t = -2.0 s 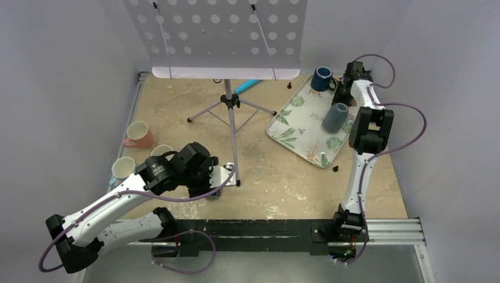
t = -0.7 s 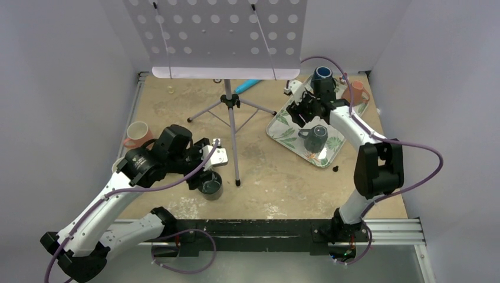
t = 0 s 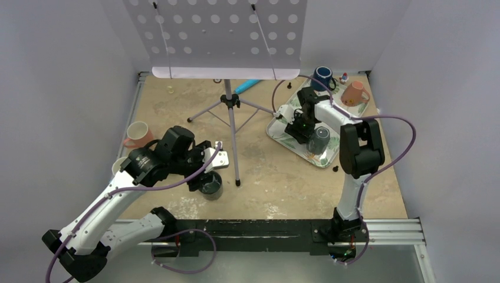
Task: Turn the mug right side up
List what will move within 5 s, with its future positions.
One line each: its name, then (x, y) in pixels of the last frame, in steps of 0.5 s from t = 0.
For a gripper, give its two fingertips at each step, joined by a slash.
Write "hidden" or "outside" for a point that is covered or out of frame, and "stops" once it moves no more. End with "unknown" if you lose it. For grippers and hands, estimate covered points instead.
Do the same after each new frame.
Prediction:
grey-blue mug: (318, 141) (303, 135) (271, 142) (243, 148) (237, 160) hidden (164, 189) stops
robot's left gripper: (208, 162)/(211, 183) (208, 163)/(211, 185) (212, 160)/(214, 188) (232, 153)/(231, 178) (231, 168)/(231, 170) (182, 180)/(182, 182) (167, 196)/(167, 198) (170, 189)/(173, 200) (179, 166)/(186, 182) (184, 159)/(193, 174) (184, 154)/(194, 169)
robot's right gripper: (301, 143)/(305, 133) (293, 130)/(293, 128) (265, 137)/(266, 134) (238, 140)/(239, 136) (238, 129)/(249, 106) (277, 113)/(297, 106) (287, 110)/(307, 104) (302, 104)/(325, 105) (330, 70)/(352, 74) (323, 79)/(342, 73) (321, 91)/(336, 83)

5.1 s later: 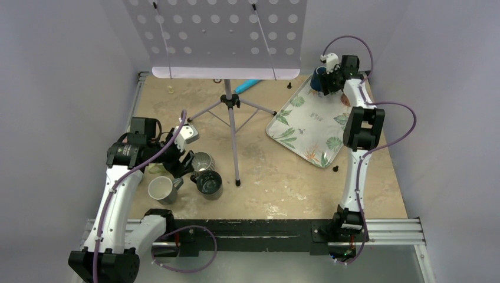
dark blue mug: (320, 79) (320, 79) (313, 82) (311, 94) (273, 116) (229, 145) (214, 143) (196, 138) (172, 133) (170, 122) (173, 126)
robot's left gripper: (184, 154)/(194, 169) (185, 154)/(194, 168) (186, 154)/(195, 169) (188, 152)/(198, 170) (193, 135)/(206, 154) (201, 130)/(212, 151) (204, 136)/(206, 140) (191, 139)/(193, 141) (162, 128)/(164, 130) (161, 118)/(163, 119) (164, 122)/(166, 123)
robot's right gripper: (322, 91)/(335, 84) (328, 89)/(333, 86) (325, 90)/(327, 89) (316, 107)/(317, 108) (277, 132)/(278, 132) (234, 164)/(235, 163) (214, 164)/(215, 164) (213, 164)/(224, 155) (235, 154)/(252, 143) (247, 156)/(265, 147) (249, 154)/(268, 145)

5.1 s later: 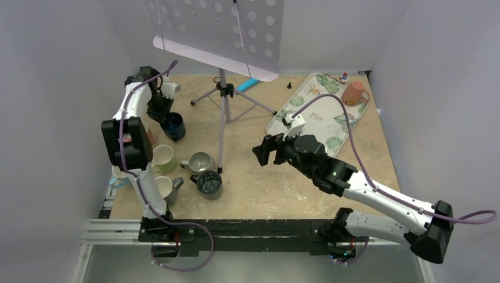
terracotta mug: (355, 94) (355, 94) (355, 94) (355, 94) (355, 94) (354, 94) (330, 101) (287, 123) (239, 150) (227, 147) (223, 143)
robot's left gripper: (164, 124)/(166, 125) (169, 127)/(171, 128) (165, 118)/(175, 122) (171, 119)/(181, 123) (175, 119)/(184, 124) (175, 120)/(185, 125) (178, 125)/(188, 132) (187, 137)/(195, 151) (202, 144)/(205, 164) (205, 138)/(209, 161) (202, 124)/(206, 150)
robot's right gripper: (254, 148)/(274, 141) (316, 111)/(339, 116) (369, 80)/(385, 93) (365, 80)/(369, 96) (364, 82)/(364, 96) (361, 79)/(361, 79) (328, 89)/(328, 89) (277, 119)/(277, 118) (237, 162)/(237, 161) (220, 150)/(220, 149) (219, 154)/(219, 153)

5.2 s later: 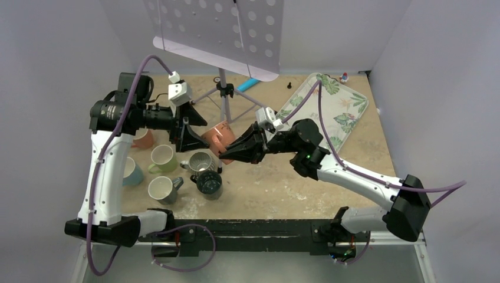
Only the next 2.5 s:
terracotta mug: (220, 141) (229, 153) (242, 168) (248, 172) stops
robot's left gripper: (208, 124)/(210, 145) (221, 155)/(220, 157) (240, 172)/(240, 174) (250, 178)/(248, 186) (228, 131)/(233, 157) (155, 136)/(179, 146)
robot's right gripper: (219, 154)/(219, 153) (224, 157)/(225, 137) (299, 121)/(321, 125) (298, 122)/(319, 126) (309, 126)/(330, 132) (313, 125)/(334, 133)

